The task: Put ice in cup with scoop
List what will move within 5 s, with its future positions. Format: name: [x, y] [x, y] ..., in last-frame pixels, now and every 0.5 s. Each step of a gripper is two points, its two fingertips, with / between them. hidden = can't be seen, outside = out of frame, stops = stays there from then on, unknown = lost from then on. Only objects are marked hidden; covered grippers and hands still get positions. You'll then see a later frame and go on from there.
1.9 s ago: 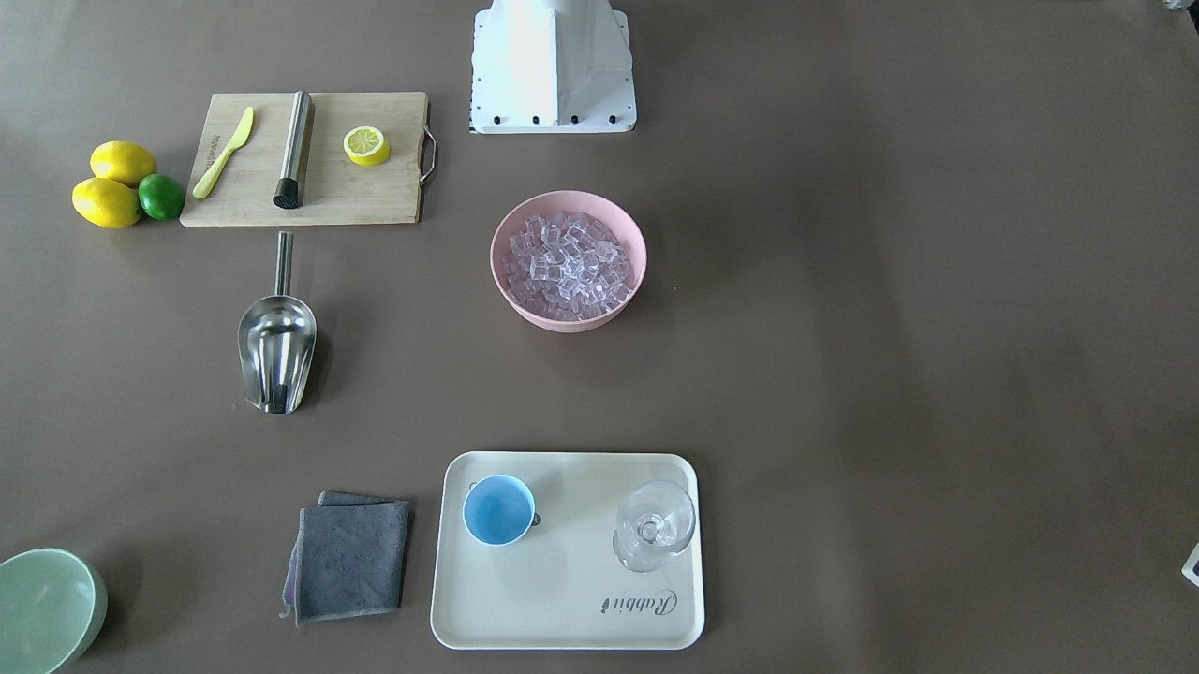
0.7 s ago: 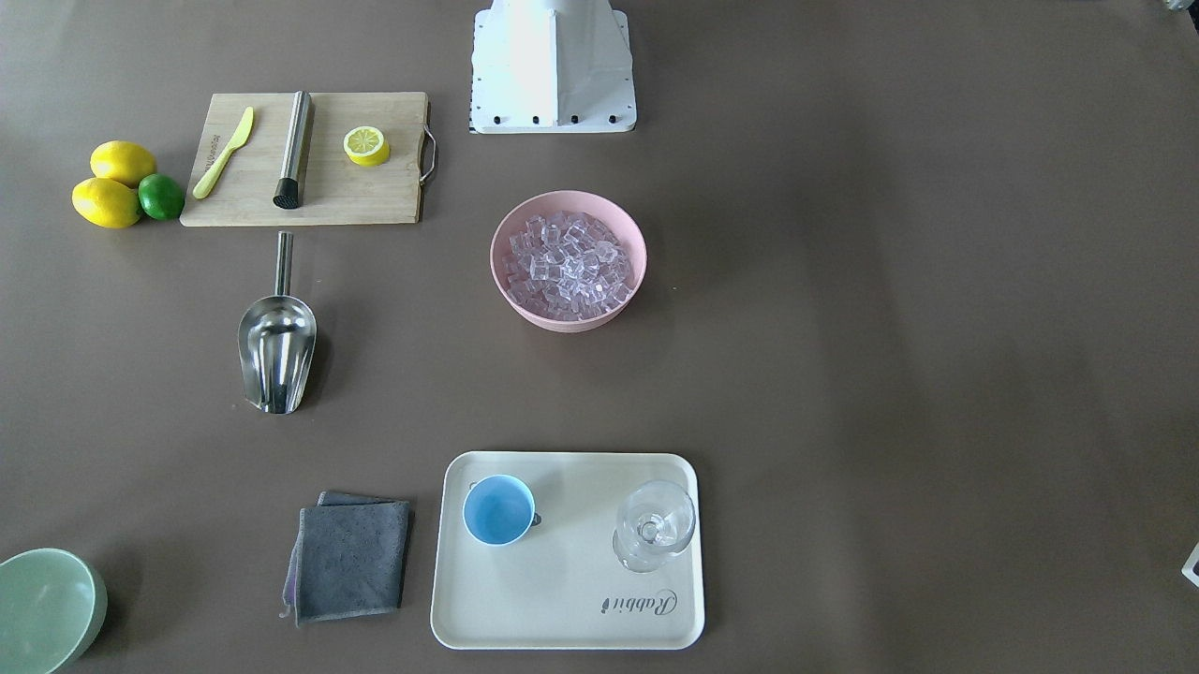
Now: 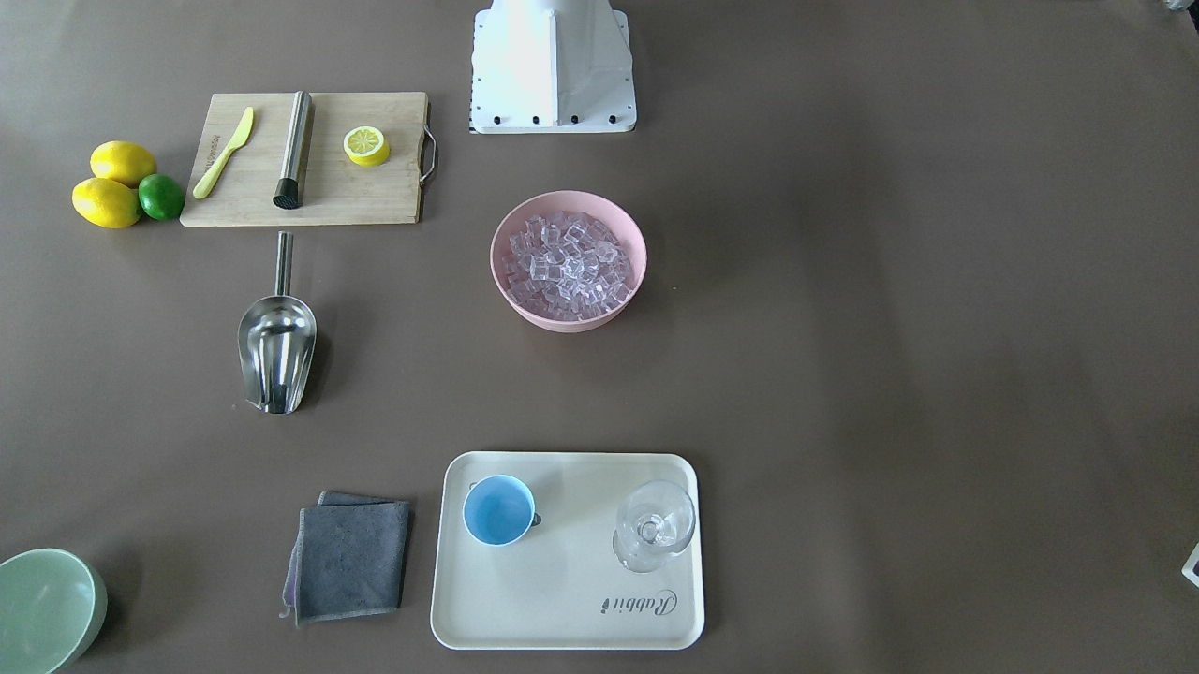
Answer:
metal scoop: [277, 337] [277, 337] [277, 337] [277, 337] [277, 337] [275, 337] [267, 336] [258, 335] [227, 347] [196, 358] [214, 345]
robot's left gripper: outside outside outside outside outside outside outside/[1140, 201] [1055, 258]/[995, 214] [917, 276]/[876, 220] [799, 271]/[778, 213] [769, 286]/[754, 231]
robot's right gripper: outside [123, 239]/[48, 235] [240, 237]/[172, 234] [299, 243]/[237, 240] [315, 250]/[255, 248] [304, 255]/[263, 254] [295, 258]/[272, 258] [293, 256]/[278, 256] [263, 257]/[246, 257] [210, 275]/[190, 277] [196, 248]/[177, 255]

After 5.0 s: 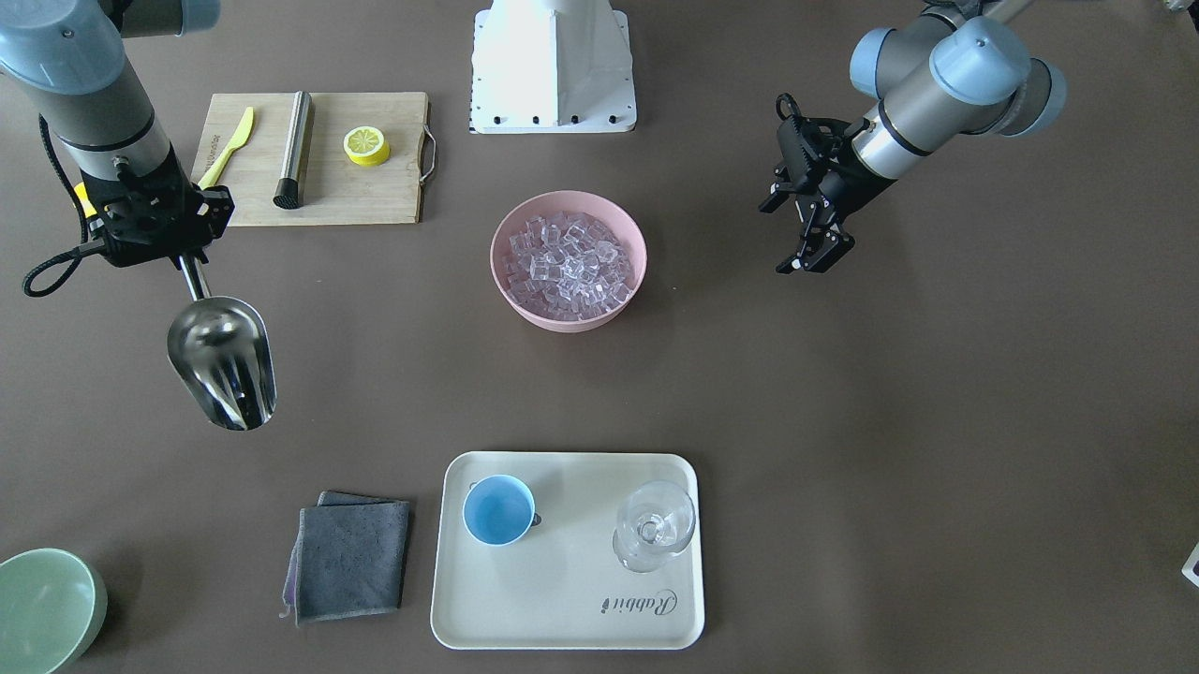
metal scoop: [215, 344] [267, 293] [323, 239] [400, 176] [433, 177] [466, 178] [481, 196] [496, 214] [505, 230] [501, 239] [501, 243]
robot's left gripper: [768, 287]/[753, 232] [733, 298]/[721, 246] [713, 300]/[704, 248] [699, 297]/[692, 246] [683, 302]/[677, 251] [672, 300]/[663, 248] [667, 298]/[659, 246] stops
robot's right gripper: [195, 246]/[177, 253] [199, 203]/[181, 212] [250, 140]/[239, 153] [306, 105]/[298, 118] [349, 94]/[340, 108] [384, 100]/[377, 114] [409, 119]/[402, 132] [422, 144]/[416, 157] [424, 173]/[418, 186] [418, 192]/[412, 205] [404, 203]/[399, 216]

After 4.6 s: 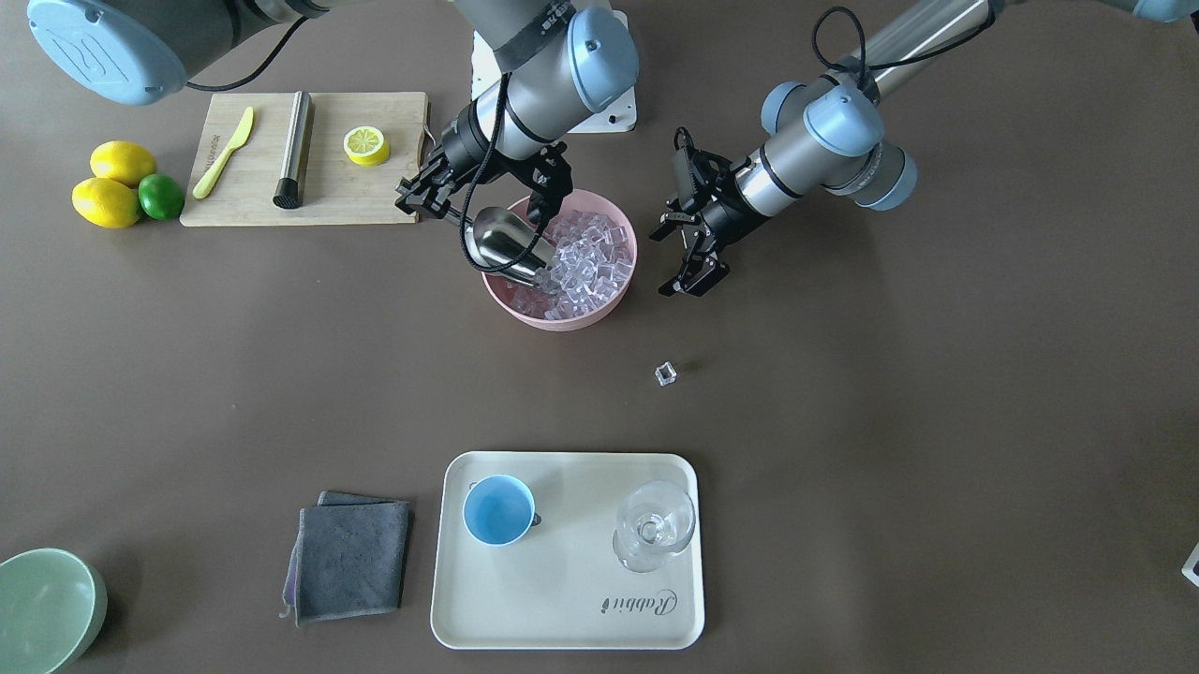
metal scoop: [500, 241] [501, 244] [502, 247] [505, 245] [508, 243] [511, 242] [514, 233] [514, 236] [514, 243] [520, 242] [526, 240]
clear ice cube: hidden hidden hidden hidden hidden [613, 206] [617, 187] [592, 169] [555, 154] stops
small heap of ice cubes: [556, 273] [557, 272] [558, 272] [558, 268] [558, 263] [558, 258] [562, 247] [563, 247] [562, 253] [569, 249] [575, 245]
robot's right gripper: [411, 194]/[405, 207] [405, 207]/[399, 219] [407, 215]/[402, 227] [411, 226]/[407, 238] [412, 230]/[409, 242] [412, 231]/[410, 243] [418, 226]/[416, 238] [417, 231]/[416, 243] [412, 238]/[411, 251] [413, 238]/[412, 251] [421, 241]/[420, 254]

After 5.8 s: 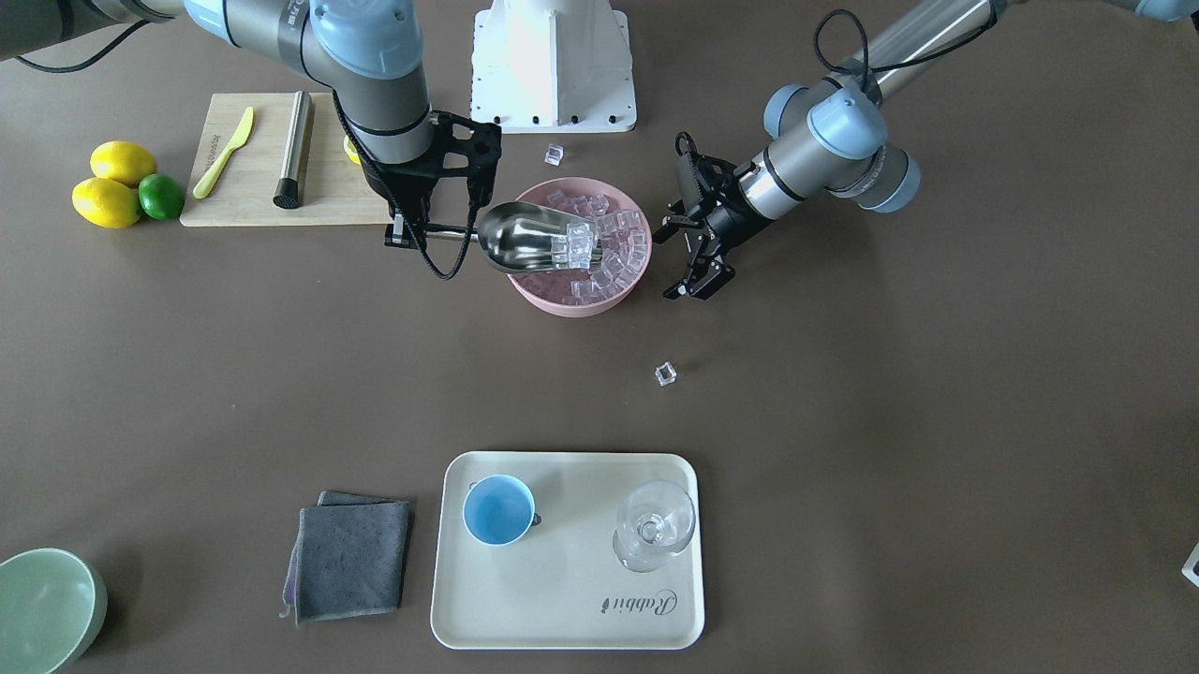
metal scoop: [521, 238] [508, 252] [492, 301] [474, 366] [455, 412] [438, 436] [436, 437] [431, 435] [397, 411] [364, 387] [307, 355]
small heap of ice cubes: [573, 245] [561, 265] [531, 316] [494, 383] [466, 430] [455, 463] [479, 499] [500, 530] stops
robot's left gripper: [667, 301]/[654, 250] [668, 302]/[656, 251] [680, 309]/[666, 258] [719, 332]/[700, 280] [776, 348]/[750, 293] [863, 334]/[829, 280] [993, 337]/[950, 283] [1141, 326]/[1086, 273] outside/[1188, 249] outside outside
robot's right gripper: [421, 233]/[418, 247] [401, 237]/[394, 252] [376, 260]/[365, 275] [378, 307]/[365, 322] [375, 324]/[359, 337] [385, 317]/[367, 327] [395, 307]/[375, 316] [386, 298]/[365, 305] [387, 289]/[367, 296] [373, 284]/[353, 291] [281, 242]/[262, 250]

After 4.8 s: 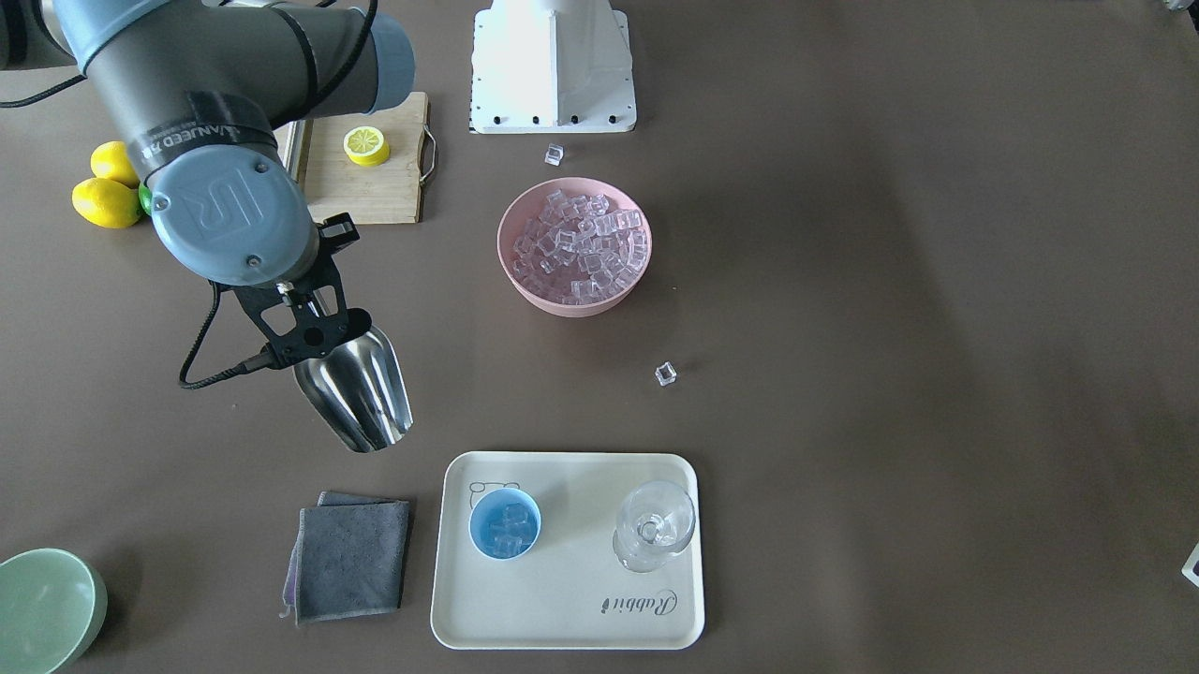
metal scoop: [347, 374] [262, 333] [223, 315] [250, 328] [260, 326] [271, 325] stops
robot's right gripper: [330, 270]/[311, 277] [237, 213]/[217, 218] [220, 218]/[201, 218] [272, 241]/[257, 240] [303, 236]/[288, 235] [307, 241]/[292, 241] [327, 241]/[277, 243] [236, 242]/[161, 250] [2, 244]/outside outside outside

